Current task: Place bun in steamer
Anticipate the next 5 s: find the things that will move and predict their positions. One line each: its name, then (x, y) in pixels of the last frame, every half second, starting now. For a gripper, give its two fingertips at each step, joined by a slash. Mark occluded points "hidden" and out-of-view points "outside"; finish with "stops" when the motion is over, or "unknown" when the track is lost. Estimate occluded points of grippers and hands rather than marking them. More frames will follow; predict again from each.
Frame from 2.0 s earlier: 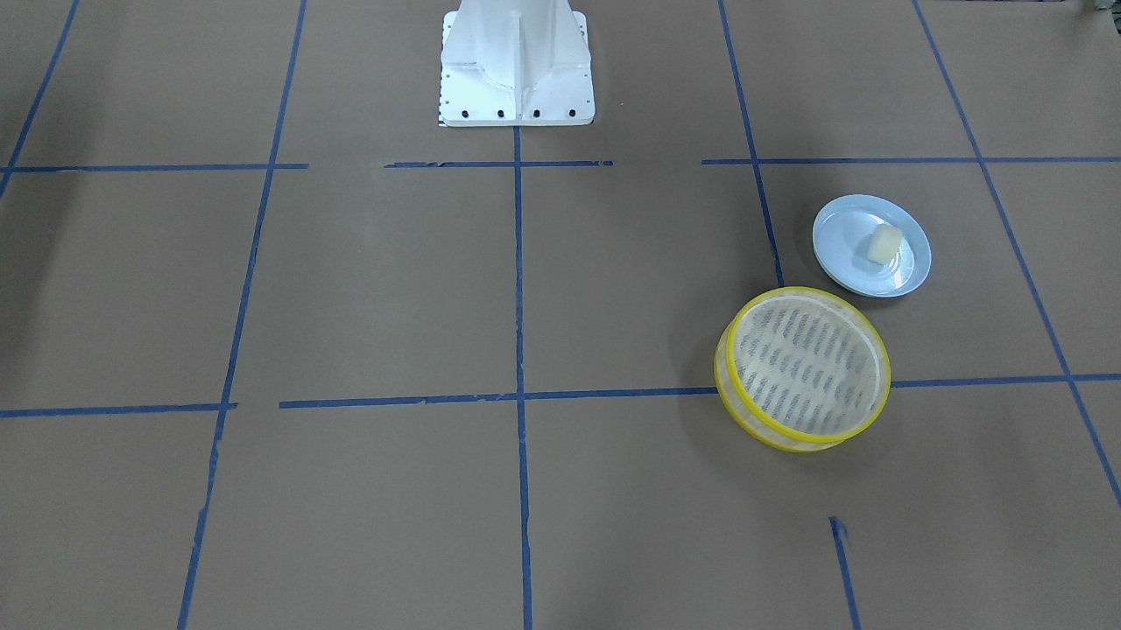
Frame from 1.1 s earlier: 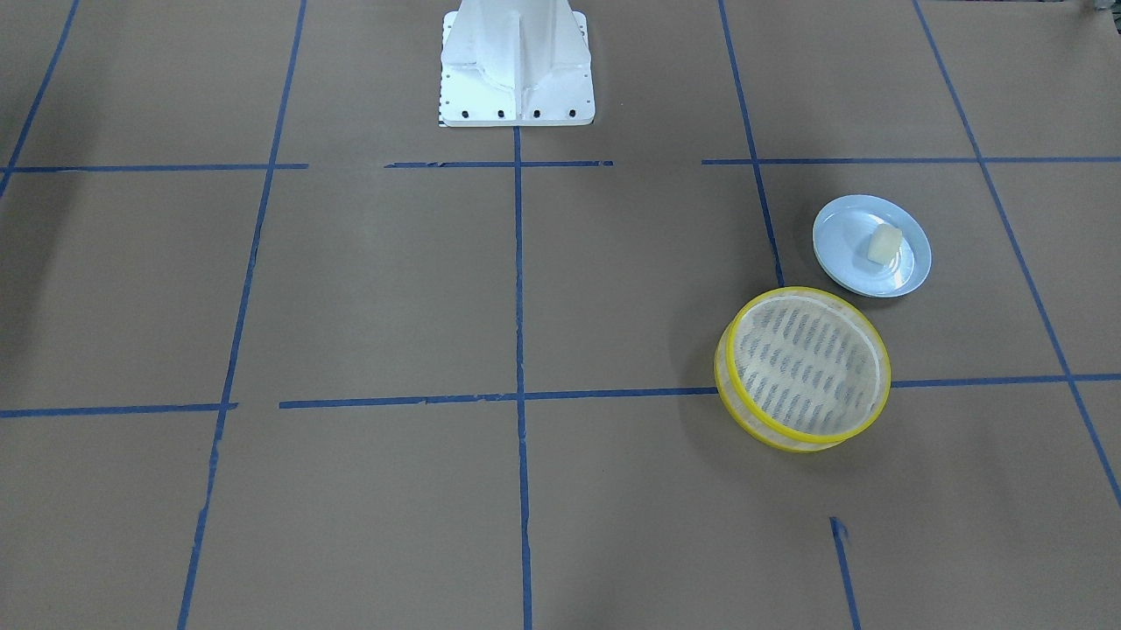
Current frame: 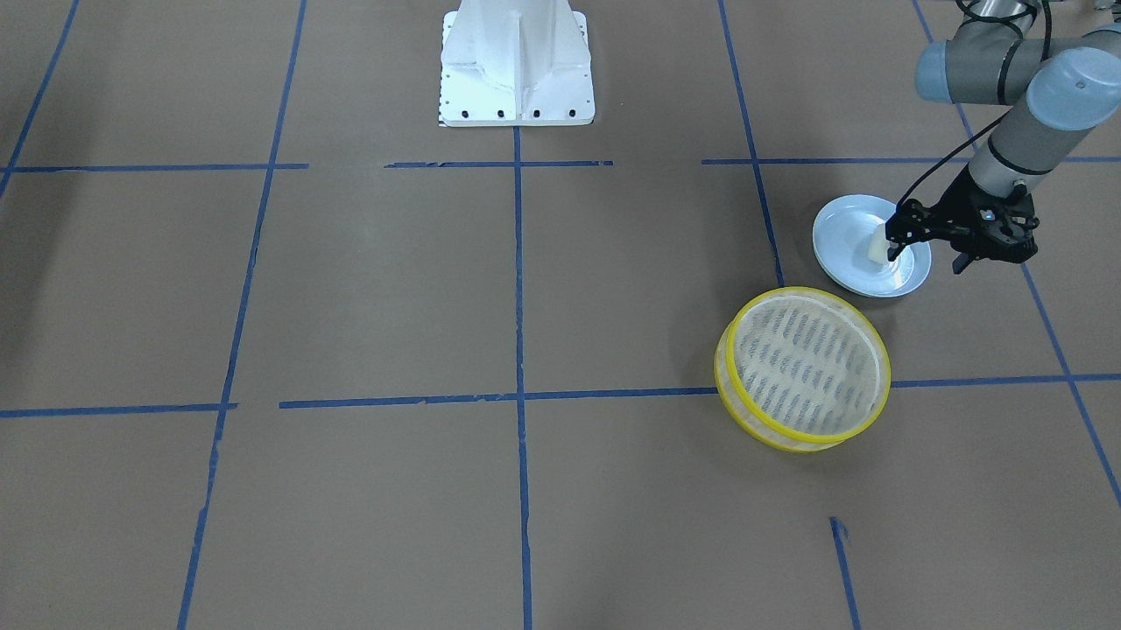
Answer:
white bun: (885, 243) (885, 243) (885, 243) (885, 243) (885, 245) (879, 240) (867, 229) (857, 263) (847, 305) (833, 341) (814, 362)
robot's left gripper: (953, 271)/(893, 259) (925, 262)/(867, 248) (913, 255)/(858, 242) (904, 250)/(858, 239) (895, 250)/(862, 242) (880, 247)/(871, 245) (866, 230)/(857, 227) (822, 265)/(812, 263) (831, 321)/(818, 320) (818, 357)/(805, 357) (808, 357)/(792, 358)

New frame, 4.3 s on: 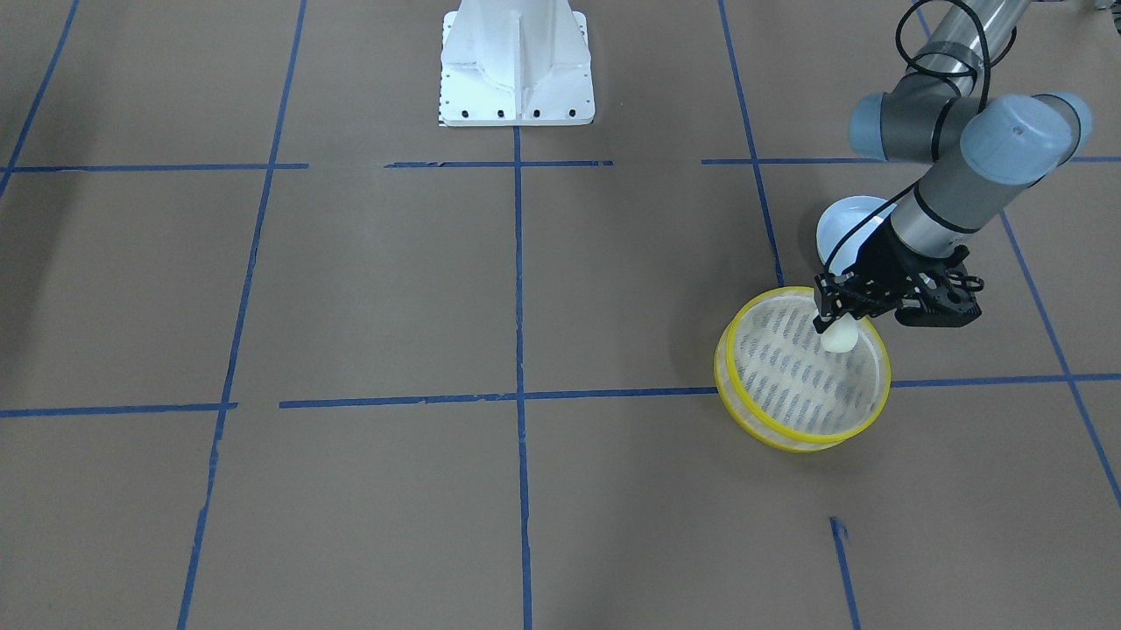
white bun: (841, 333) (817, 359) (812, 361) stops
robot's left gripper: (824, 349)/(811, 350) (812, 359)/(796, 359) (805, 355)/(789, 356) (810, 357)/(788, 357) (813, 357)/(786, 358) (815, 356)/(783, 357) (887, 368)/(827, 368) (1039, 344)/(971, 337) outside outside outside

